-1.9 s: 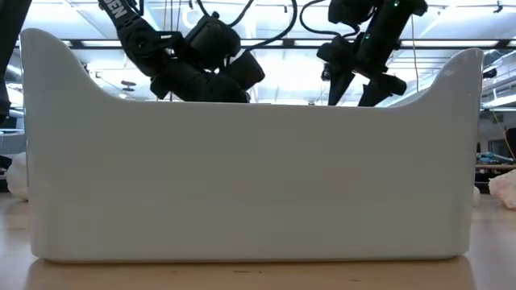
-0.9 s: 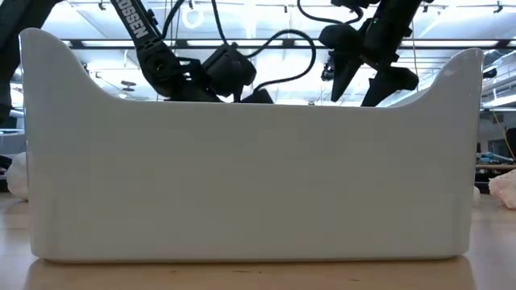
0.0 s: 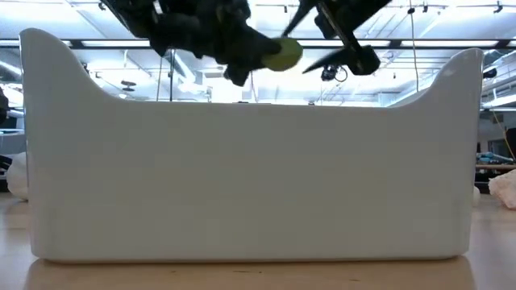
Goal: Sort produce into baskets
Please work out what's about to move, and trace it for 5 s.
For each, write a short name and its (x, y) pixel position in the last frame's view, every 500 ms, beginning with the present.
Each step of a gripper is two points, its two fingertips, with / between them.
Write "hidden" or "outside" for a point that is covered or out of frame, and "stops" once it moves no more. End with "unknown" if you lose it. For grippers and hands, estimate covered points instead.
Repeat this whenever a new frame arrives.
yellow-green lemon: (281, 54) (277, 39) (301, 73) hidden hidden hidden hidden hidden hidden hidden hidden
robot's left gripper: (281, 60)/(279, 49) (277, 49)/(275, 37) (264, 84)/(265, 70) (230, 126)/(234, 114) (209, 141)/(215, 131) (199, 136)/(206, 125) (146, 122)/(149, 108) outside outside outside outside
robot's right gripper: (280, 41)/(303, 73) (272, 26)/(285, 52) (293, 67)/(305, 82) (337, 121)/(348, 125) (353, 147)/(368, 149) (322, 115)/(340, 125) (303, 87)/(323, 103) (300, 66)/(323, 88) (299, 77)/(325, 100) (301, 87)/(328, 110) (301, 87)/(328, 110)

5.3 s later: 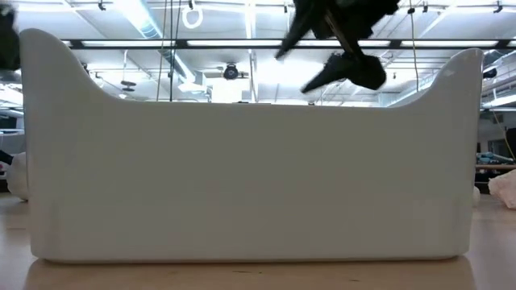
round green fruit: hidden (100, 37) (199, 8) (225, 11) (230, 21) (234, 28) hidden hidden hidden hidden hidden
robot's left gripper: outside (140, 47)/(126, 21) (221, 19)/outside (244, 8)/outside (245, 8)/outside (240, 34)/(247, 7) (224, 61)/(238, 41) (218, 73)/(234, 55) (215, 78)/(232, 61) (220, 76)/(235, 49) (267, 47)/outside
robot's right gripper: (278, 60)/(304, 92) outside/(259, 37) outside/(244, 16) outside/(234, 17) outside/(235, 21) (241, 41)/(247, 58) (294, 123)/(305, 130) (340, 145)/(352, 147) (343, 148)/(360, 151) (327, 126)/(343, 130) (325, 63)/(340, 81)

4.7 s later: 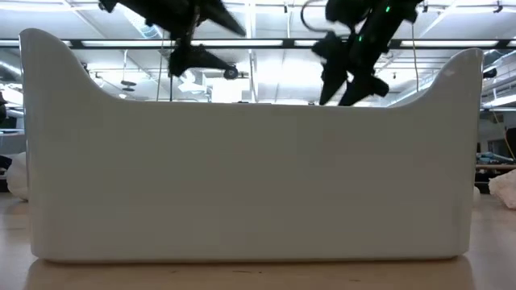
green lime-like fruit: hidden hidden hidden hidden hidden hidden hidden hidden hidden (498, 42) (427, 47)
robot's left gripper: (231, 68)/(246, 35) (279, 49)/outside (330, 48)/outside outside outside outside (424, 10)/outside (318, 8)/outside (255, 35)/(284, 13) (331, 1)/outside outside
robot's right gripper: (321, 105)/(336, 113) (349, 42)/(364, 68) (508, 5)/(501, 50) outside outside outside outside outside outside outside (390, 53)/(395, 70)

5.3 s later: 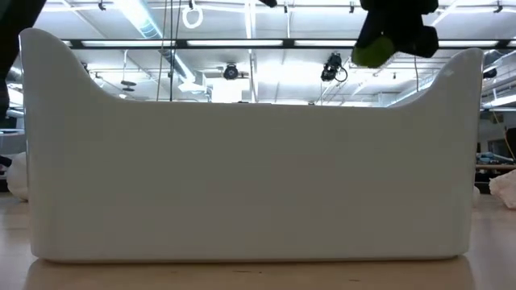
green lime-like fruit: (373, 51) (366, 71) (358, 91) (354, 103) hidden hidden hidden hidden hidden hidden hidden
robot's left gripper: (272, 8)/outside (244, 5)/outside (204, 54)/(208, 28) (184, 104)/(188, 86) (192, 97)/(200, 78) (188, 104)/(197, 87) (169, 130)/(176, 115) (186, 105)/(194, 88) (189, 100)/(197, 81) stops
robot's right gripper: (359, 51)/(367, 66) (348, 18)/(355, 36) (324, 70)/(335, 81) (342, 107)/(355, 112) (346, 135)/(359, 139) (352, 147)/(371, 149) (313, 116)/(332, 127) (285, 154)/(300, 164) (277, 168)/(288, 174) (279, 177)/(284, 180) (271, 140)/(271, 140)

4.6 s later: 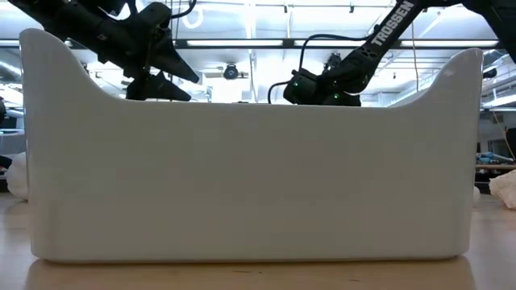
beige teardrop-shaped produce: hidden hidden (277, 63) (277, 50) (277, 38) (279, 30) (277, 25) (273, 22) (275, 17) (264, 15) (206, 9)
robot's left gripper: (190, 99)/(198, 81) (189, 101)/(198, 84) (208, 77)/(213, 58) (241, 51)/(245, 26) (271, 32)/(276, 1) (273, 30)/(276, 4) (272, 32)/(276, 7) (273, 31)/outside (280, 24)/outside (277, 9)/outside (216, 30)/(202, 6)
robot's right gripper: (279, 177)/(283, 179) (269, 118)/(269, 118) (280, 34)/(280, 34) (279, 13)/(279, 13) (277, 9)/(277, 9) (277, 10)/(277, 11) (277, 9)/(277, 9) (275, 4)/(275, 4) (275, 1)/(275, 1) outside/(273, 4) (305, 25)/(311, 43)

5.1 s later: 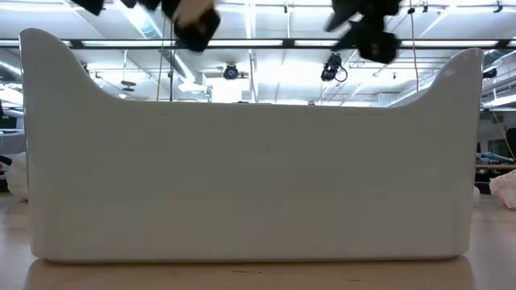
pale pink lumpy produce: (506, 188) (506, 188) (506, 188) (504, 191) (408, 97) (342, 32) (309, 5) (297, 2) (256, 10) (227, 16) hidden
robot's left gripper: outside (243, 65)/(235, 4) (265, 52)/outside (285, 35)/outside (305, 13)/outside (311, 39)/outside (316, 35)/outside (318, 11)/outside (268, 14)/outside (250, 59)/(236, 3) (272, 68)/(281, 6)
robot's right gripper: (324, 30)/(329, 49) (432, 84)/(433, 94) (514, 159)/(509, 162) outside (415, 92)/(415, 96) (332, 13)/(331, 17) outside/(321, 4) (325, 7)/(325, 24) (429, 156)/(438, 163) (450, 174)/(461, 181) (451, 174)/(455, 178)

